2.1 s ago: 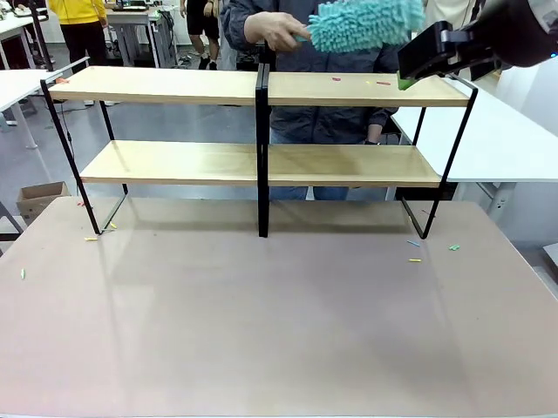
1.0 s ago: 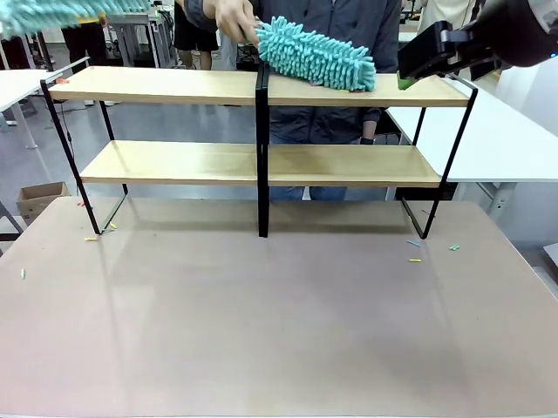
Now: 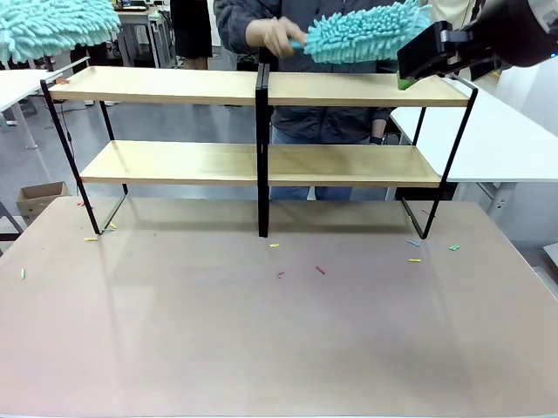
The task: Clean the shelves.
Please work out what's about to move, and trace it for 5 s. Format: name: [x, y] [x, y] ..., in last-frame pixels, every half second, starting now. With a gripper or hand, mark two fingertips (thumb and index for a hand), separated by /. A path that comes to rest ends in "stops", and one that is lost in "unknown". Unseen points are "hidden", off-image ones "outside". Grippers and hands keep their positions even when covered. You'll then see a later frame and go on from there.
turquoise chenille duster with flat handle: [24, 30] [22, 39] [37, 48] [37, 81] [4, 71] [8, 62] [10, 57] hidden hidden hidden hidden
teal chenille duster: [353, 36] [310, 155] [252, 177] hidden hidden hidden [273, 178] [281, 179] [289, 180] [284, 180] [282, 180]
small orange paper clip: [62, 81] [62, 81] [62, 81] hidden hidden hidden [79, 220] stops
hand on the left: [306, 41]/[291, 54] [290, 136]/[282, 146] [255, 163]/[248, 172] [251, 188]/[249, 199] [249, 188]/[247, 199] [259, 171]/[254, 181] [268, 160]/[262, 170] [276, 160]/[270, 169] [284, 159]/[278, 169] [279, 160]/[274, 170] [277, 160]/[272, 170]
hand on the right: [364, 172]/[362, 183] [367, 177]/[364, 189] [355, 188]/[355, 198] [354, 190]/[357, 200] [358, 190]/[361, 200] [358, 184]/[355, 195] [359, 179]/[355, 190] [365, 176]/[361, 187] [370, 172]/[367, 184] stops
robot's left gripper: outside outside [11, 73]/[4, 75] [11, 108]/[3, 111] outside outside outside outside outside outside outside
robot's right gripper: [469, 76]/[404, 79] [469, 76]/[404, 79] [469, 75]/[404, 79] [469, 75]/[404, 79] [469, 75]/[404, 79] [469, 75]/[404, 79] [469, 76]/[404, 79] [469, 76]/[404, 79] [469, 76]/[404, 79] [469, 75]/[404, 79] [475, 90]/[410, 90]

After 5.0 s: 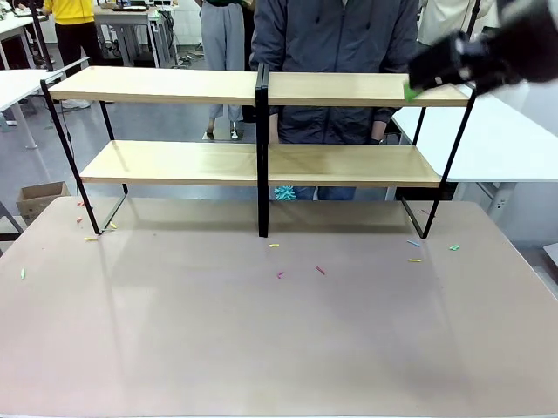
turquoise chenille duster with flat handle: hidden [59, 145] [74, 160] [89, 176] [103, 192] [134, 238] [136, 243] [135, 242] [134, 236] [140, 262] [138, 286]
robot's left gripper: outside outside outside outside outside [70, 255]/[74, 252] [65, 252]/[69, 249] [66, 252]/[70, 249] [67, 249]/[71, 246] [68, 243]/[73, 238] [50, 222]/[65, 208]
robot's right gripper: [475, 90]/[410, 90] [487, 58]/outside [480, 45]/outside [480, 45]/outside [474, 46]/outside [473, 52]/outside [447, 87]/[471, 6] [376, 184]/[407, 141] [321, 259]/[327, 225] [329, 242]/[341, 207] [333, 234]/[346, 198]

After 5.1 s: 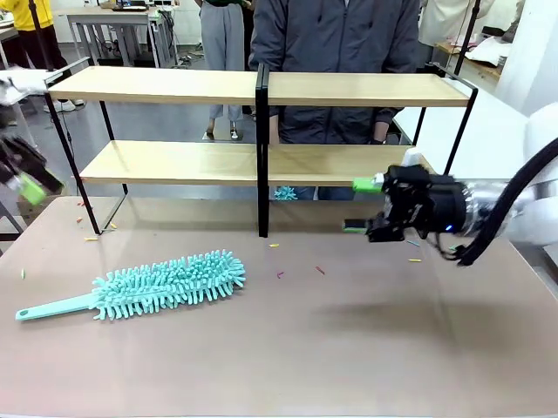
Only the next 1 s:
robot's left gripper: [43, 206]/[61, 194] [3, 110]/[34, 137] outside
robot's right gripper: [341, 226]/[352, 188] [459, 211]/[454, 157] [534, 223]/[529, 163]

